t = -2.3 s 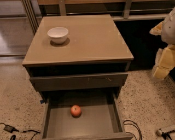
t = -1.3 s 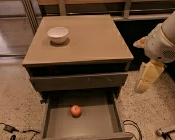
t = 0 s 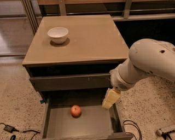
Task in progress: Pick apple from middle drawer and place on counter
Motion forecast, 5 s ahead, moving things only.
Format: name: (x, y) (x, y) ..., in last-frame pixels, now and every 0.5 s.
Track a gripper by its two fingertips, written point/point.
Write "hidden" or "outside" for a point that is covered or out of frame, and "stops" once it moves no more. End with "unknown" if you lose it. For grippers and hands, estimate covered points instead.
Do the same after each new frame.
robot gripper with yellow fingers: (104, 109)/(110, 72) (97, 114)/(103, 78) (91, 121)/(97, 87) (86, 122)/(94, 91) (80, 121)/(89, 93) (79, 122)/(87, 93) (76, 123)/(85, 95) (73, 124)/(83, 97) (74, 124)/(84, 98) (75, 123)/(84, 99) (74, 122)/(83, 99)

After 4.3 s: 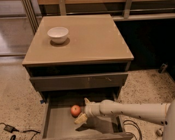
red apple: (76, 111) (76, 111) (76, 111) (75, 111) (75, 112) (74, 113) (74, 113) (75, 113) (77, 108) (79, 102) (81, 96)
robot gripper with yellow fingers: (75, 123)/(85, 98) (74, 122)/(84, 99) (72, 123)/(81, 100) (71, 123)/(78, 101) (70, 120)/(76, 104) (70, 117)/(74, 106) (70, 117)/(74, 106) (70, 117)/(75, 106) (72, 113)/(76, 101) (74, 107)/(78, 94) (76, 101)/(80, 87)

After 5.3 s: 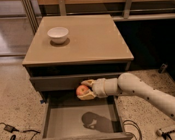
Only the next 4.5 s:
red apple: (83, 91) (86, 79) (92, 63) (91, 60) (89, 52) (87, 50) (86, 49) (86, 49) stops
robot gripper with yellow fingers: (78, 97)/(81, 83) (81, 85)/(85, 70) (86, 69)/(90, 53) (85, 66)/(89, 50) (84, 57)/(88, 42) (82, 54)/(86, 41) (80, 52)/(84, 40) (81, 52)/(85, 40) (81, 52)/(85, 40) (83, 59)/(90, 34)

